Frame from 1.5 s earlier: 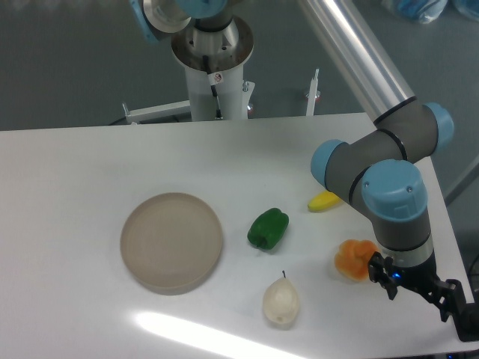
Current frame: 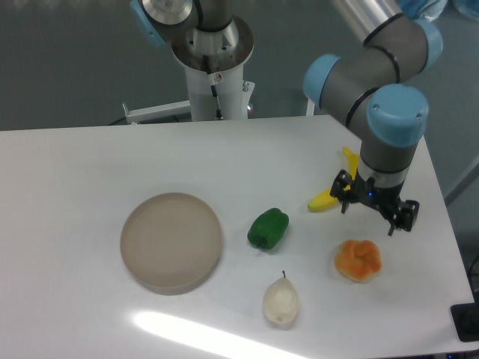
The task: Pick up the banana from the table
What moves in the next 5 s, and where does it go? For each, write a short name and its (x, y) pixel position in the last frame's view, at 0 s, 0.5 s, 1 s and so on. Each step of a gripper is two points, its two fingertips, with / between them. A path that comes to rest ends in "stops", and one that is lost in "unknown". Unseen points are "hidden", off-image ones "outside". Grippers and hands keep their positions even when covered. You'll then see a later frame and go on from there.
yellow banana: (341, 186) (341, 186) (341, 186) (341, 186) (341, 186) (341, 187) (342, 188) (342, 189) (346, 196) (357, 209) (367, 222)
gripper: (390, 226)/(347, 206) (375, 202)/(336, 184) (372, 196)/(335, 178) (362, 192)/(327, 172) (357, 189)/(324, 169) (370, 192)/(338, 172) (366, 193)/(334, 174) (360, 192)/(343, 182) (359, 192)/(346, 184) (364, 190)/(354, 185) (387, 222)/(376, 215)

